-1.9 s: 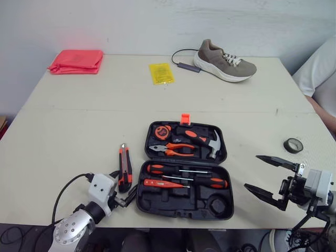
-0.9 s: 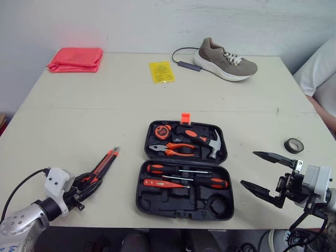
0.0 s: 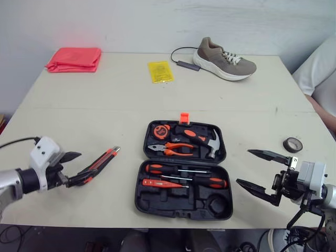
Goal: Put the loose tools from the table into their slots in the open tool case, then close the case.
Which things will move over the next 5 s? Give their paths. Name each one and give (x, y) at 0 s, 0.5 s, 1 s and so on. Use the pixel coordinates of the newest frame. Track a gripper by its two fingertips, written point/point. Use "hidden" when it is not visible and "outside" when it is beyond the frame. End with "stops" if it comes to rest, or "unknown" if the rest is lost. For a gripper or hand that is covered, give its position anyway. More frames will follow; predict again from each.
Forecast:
orange and black utility knife: (95, 167) (95, 167) (94, 161) (135, 150) (174, 195) (175, 200) (177, 203) stops
left gripper: (82, 154)/(98, 170) (87, 161)/(100, 176) (88, 162)/(97, 171) (129, 148)/(130, 163) (157, 190)/(156, 201) (160, 196)/(159, 207) (163, 200)/(162, 212) (173, 190)/(171, 213) (174, 192)/(174, 197) (174, 198)/(173, 202) (176, 202)/(175, 206)
right gripper: (247, 150)/(236, 180) (235, 152)/(227, 185) (236, 163)/(229, 197) (246, 162)/(237, 195) (247, 170)/(238, 203) (243, 174)/(234, 209) (244, 180)/(236, 217) (245, 178)/(237, 213) (246, 178)/(237, 212) (247, 178)/(237, 211) (249, 178)/(238, 209)

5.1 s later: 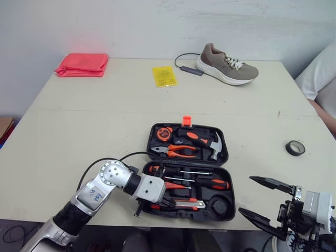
black tape roll: (293, 145) (293, 145) (293, 145) (293, 145) (293, 145) (293, 144) (292, 142) (281, 147) (240, 161) (221, 189) (218, 203)
left gripper: (176, 203)/(175, 207) (155, 175)/(159, 186) (99, 140)/(112, 158) (87, 139)/(103, 155) (143, 126)/(153, 148) (171, 126)/(177, 153) (181, 135)/(184, 164) (183, 139)/(185, 171) (177, 146)/(176, 181) (172, 154)/(169, 189) (171, 158)/(169, 192)
right gripper: (249, 177)/(238, 209) (251, 172)/(239, 203) outside outside (313, 142)/(297, 160) (305, 141)/(290, 158) (292, 139)/(280, 154) (277, 144)/(270, 153) (239, 162)/(236, 171) (222, 190)/(220, 200) (219, 203)/(217, 214)

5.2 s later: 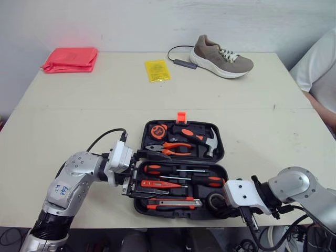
orange and black utility knife: (173, 203) (177, 205) (177, 205) (176, 204) (176, 204) (176, 204) (176, 204) (175, 198) (174, 190) stops
black tape roll: (217, 203) (222, 204) (223, 206) (222, 206) (220, 207) (220, 207) (220, 207) (218, 201) (216, 192) stops
black tool case: (183, 170) (186, 172) (187, 172) (187, 172) (185, 172) (185, 172) (185, 172) (185, 166) (184, 159) stops
left gripper: (171, 158)/(170, 193) (171, 158)/(170, 193) (171, 158)/(169, 193) (168, 157)/(166, 191) (159, 152)/(158, 183) (152, 152)/(152, 173) (151, 158)/(149, 165) (139, 151)/(141, 157) (126, 140)/(132, 149) (134, 134)/(147, 140) (144, 134)/(148, 139)
right gripper: (218, 203)/(216, 214) (223, 204)/(220, 215) (223, 193)/(229, 222) (211, 203)/(211, 211) (210, 203)/(210, 207) (215, 188)/(215, 193) (221, 170)/(221, 175) (230, 159)/(227, 166) (241, 150)/(233, 159) (224, 137)/(224, 139) (218, 137)/(218, 140)

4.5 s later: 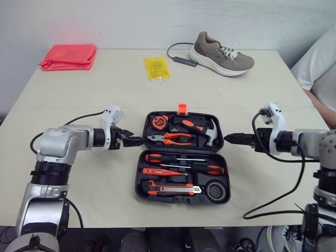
orange and black utility knife: (174, 190) (173, 189) (172, 185) (173, 176) (175, 175) (177, 175) hidden hidden hidden hidden hidden
black tape roll: (216, 192) (215, 191) (215, 187) (216, 178) (216, 178) (217, 177) hidden hidden hidden hidden hidden
black tool case: (183, 159) (182, 158) (182, 155) (183, 146) (186, 152) (188, 157) (189, 162) (189, 161) (190, 157) (191, 153) (192, 151)
left gripper: (134, 134)/(147, 140) (144, 134)/(148, 139) (149, 132)/(149, 136) (149, 126)/(148, 130) (140, 130)/(144, 139) (131, 133)/(139, 148) (126, 126)/(130, 133) (149, 125)/(150, 128) (155, 139)/(155, 143) (169, 138)/(170, 143) (190, 131)/(191, 135)
right gripper: (224, 137)/(224, 139) (218, 137)/(218, 140) (214, 136)/(214, 139) (215, 133)/(215, 137) (226, 137)/(223, 145) (238, 142)/(231, 154) (242, 171)/(239, 176) (226, 182)/(224, 186) (218, 172)/(217, 175) (228, 162)/(226, 165) (238, 156)/(237, 159)

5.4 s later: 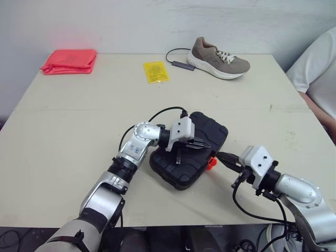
black tool case: (189, 151) (190, 151) (188, 150) (186, 150) (186, 151) (186, 151) (186, 151) (186, 151) (183, 150) (181, 149) (178, 148)
left gripper: (210, 143)/(211, 146) (210, 142)/(212, 145) (209, 142)/(209, 145) (206, 143)/(207, 146) (206, 144)/(207, 147) (207, 144)/(207, 148) (207, 145)/(208, 148) (207, 145)/(207, 148) (205, 144)/(205, 147) (203, 143)/(203, 146) (201, 142)/(201, 145)
right gripper: (216, 152)/(215, 155) (213, 164)/(212, 167) (210, 162)/(209, 165) (207, 158)/(206, 161) (210, 159)/(209, 162) (213, 160)/(212, 163) (211, 157)/(209, 160) (210, 159)/(209, 162) (208, 159)/(207, 162) (205, 159)/(204, 163) (202, 157)/(201, 160)

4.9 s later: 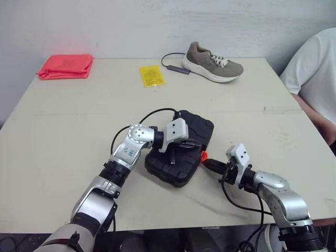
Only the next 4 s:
black tool case: (180, 149) (177, 146) (176, 146) (175, 146) (175, 146) (173, 146) (170, 146) stops
left gripper: (201, 142)/(202, 145) (199, 139)/(199, 142) (193, 134)/(194, 137) (188, 133)/(189, 136) (189, 134)/(190, 138) (188, 135)/(189, 138) (188, 136)/(188, 139) (189, 137)/(190, 140) (172, 127)/(176, 137)
right gripper: (204, 160)/(203, 163) (205, 155)/(204, 158) (207, 159)/(206, 162) (203, 161)/(202, 164) (205, 161)/(204, 164) (198, 156)/(198, 159) (192, 153)/(192, 156) (190, 144)/(190, 148) (211, 138)/(209, 147)

